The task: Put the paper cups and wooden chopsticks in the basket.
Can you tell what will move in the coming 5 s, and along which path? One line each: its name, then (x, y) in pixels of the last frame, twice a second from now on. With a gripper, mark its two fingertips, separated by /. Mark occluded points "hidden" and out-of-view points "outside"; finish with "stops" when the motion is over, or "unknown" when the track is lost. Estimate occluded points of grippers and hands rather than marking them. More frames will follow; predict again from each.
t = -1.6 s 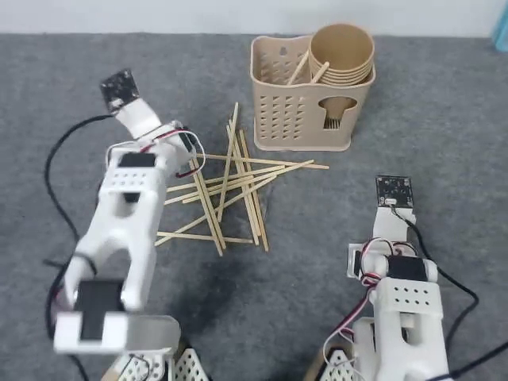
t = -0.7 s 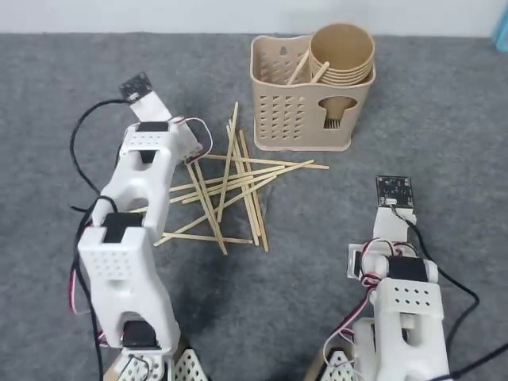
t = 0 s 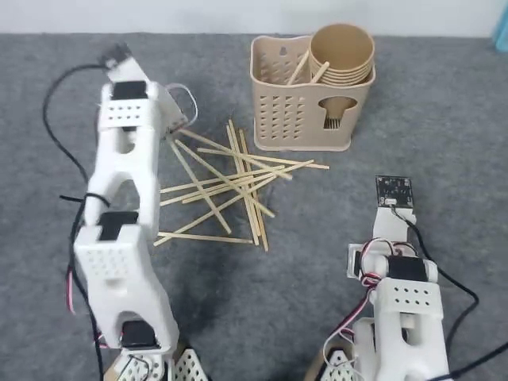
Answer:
wooden chopstick: (193, 176) (209, 125) (225, 74) (243, 37) (268, 57) (285, 85) stops
wooden chopstick: (222, 176) (224, 176) (226, 176) (227, 175) (227, 175) (227, 175) (227, 175) (227, 175) (226, 177) (218, 183) (208, 189)
wooden chopstick: (233, 152) (237, 148) (240, 143) (243, 139) stops
left gripper: (161, 132)/(167, 128) (176, 85)/(182, 82) (191, 38)/(197, 37) (212, 0)/(218, 0) (246, 0)/(258, 0) (217, 11)/(249, 8) (133, 72)/(159, 56) (167, 146)/(186, 131) (176, 153)/(187, 142) (172, 153)/(179, 147) (167, 146)/(172, 142)

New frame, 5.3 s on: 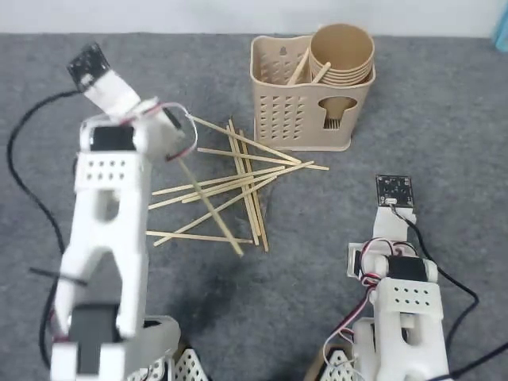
wooden chopstick: (200, 190) (183, 106) (216, 45) (256, 44) (283, 65) (291, 77) stops
wooden chopstick: (243, 139) (243, 139) (243, 139) (243, 139) (243, 139) (243, 139) (243, 139) (243, 139) (243, 139) (235, 145) (219, 145)
wooden chopstick: (263, 159) (263, 159) (263, 159) (263, 159) (263, 159) (263, 159) (263, 159) (263, 159) (263, 159) (261, 164) (260, 171)
wooden chopstick: (248, 182) (248, 182) (248, 182) (248, 182) (248, 182) (248, 182) (248, 182) (248, 182) (248, 182) (249, 187) (251, 194)
left gripper: (163, 133)/(168, 130) (135, 44)/(141, 42) (191, 7)/(197, 7) (242, 0)/(248, 0) (262, 0)/(285, 0) (206, 8)/(233, 2) (162, 64)/(184, 50) (170, 114)/(190, 98) (185, 125)/(199, 112) (190, 123)/(197, 115) (181, 111)/(186, 107)

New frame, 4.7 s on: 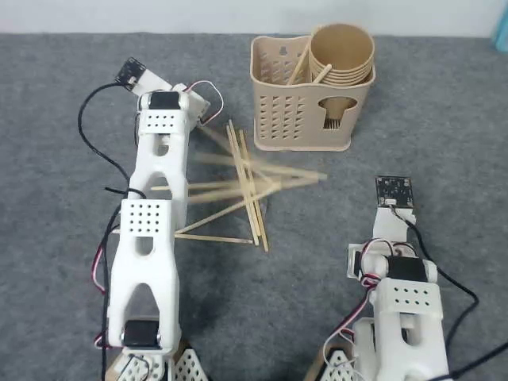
wooden chopstick: (230, 148) (212, 143) (193, 138) (149, 127) (153, 146) (183, 84) (234, 35) (261, 43) (268, 66) (264, 81) (263, 88)
wooden chopstick: (260, 167) (259, 174) (258, 181) stops
left gripper: (190, 121)/(195, 117) (175, 104)/(180, 101) (160, 88)/(165, 85) (113, 63)/(119, 60) (114, 64)/(121, 61) (139, 11)/(146, 10) (202, 0)/(209, 0) (242, 0)/(248, 0) (254, 11)/(268, 11) (257, 37)/(290, 40) (181, 48)/(202, 46)

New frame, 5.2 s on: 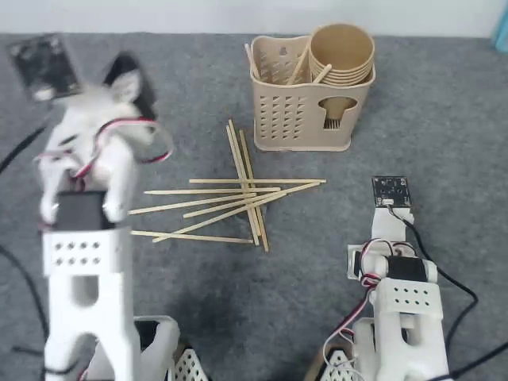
wooden chopstick: (258, 181) (258, 181) (258, 181) (259, 181) (260, 182) (262, 183) (262, 182) (262, 177) (263, 176) (263, 174) (266, 170)
left gripper: (121, 56)/(129, 53) (98, 192)/(106, 189) (91, 216)/(98, 213) (87, 230)/(94, 226) stops
right gripper: (388, 262)/(382, 262) (376, 264)/(370, 264) (291, 236)/(284, 241) (237, 212)/(228, 222) (229, 196)/(220, 208) (222, 180)/(212, 194) (218, 169)/(210, 183) (224, 160)/(221, 167) (226, 157)/(223, 162) (229, 153)/(225, 158) (231, 143)/(227, 148)

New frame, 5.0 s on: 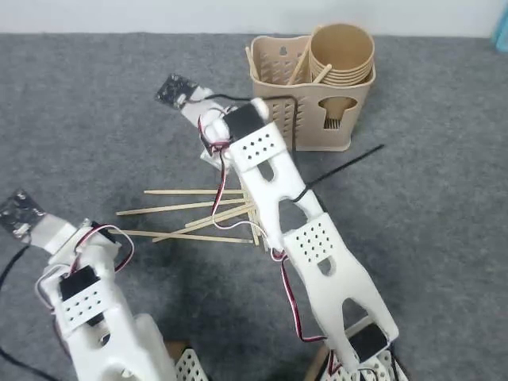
wooden chopstick: (266, 170) (277, 162) (302, 188) hidden (290, 105) (287, 17) (288, 41) (289, 65) (290, 70) stops
left gripper: (87, 226)/(94, 223) (87, 226)/(94, 223) (87, 226)/(94, 223) (87, 226)/(94, 223) (87, 226)/(94, 223) (87, 226)/(94, 223) (87, 226)/(93, 223) (87, 226)/(93, 222) (79, 228)/(85, 225) (60, 219)/(68, 218) (55, 220)/(62, 220)
right gripper: (231, 143)/(227, 148) (248, 121)/(243, 125) (266, 136)/(260, 141) (270, 144)/(264, 149) (287, 35)/(279, 35) (310, 0)/(302, 0) (323, 0)/(303, 0) (337, 0)/(305, 0) (297, 124)/(275, 132) (231, 207)/(217, 222) (197, 205)/(185, 227)

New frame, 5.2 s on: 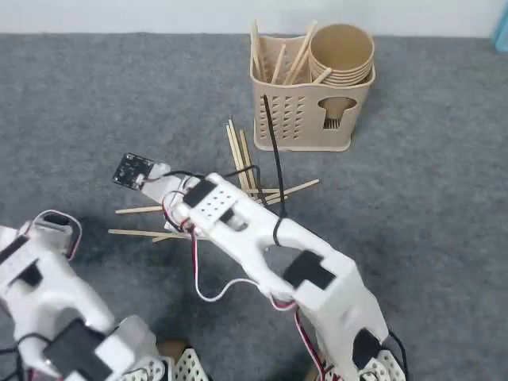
wooden chopstick: (212, 191) (210, 194) (208, 216) (225, 200) (235, 198) (262, 209) (278, 166) (283, 85) (286, 29) (279, 67) (279, 79)
wooden chopstick: (185, 206) (183, 206) (187, 214) (206, 187) (215, 179) (244, 177) (266, 137) (277, 65) (285, 16) (280, 54) (278, 75)
wooden chopstick: (252, 203) (253, 204) (250, 237) (256, 239) stops
wooden chopstick: (220, 219) (220, 219) (223, 240) stops
right gripper: (189, 198)/(178, 224) (179, 194)/(173, 213) (170, 203)/(167, 211) (186, 169)/(182, 175) (198, 158)/(193, 163) (237, 161)/(231, 165) (268, 126)/(261, 129) (287, 56)/(280, 57) (301, 0)/(293, 0) (303, 0)/(290, 0) (328, 0)/(294, 0)

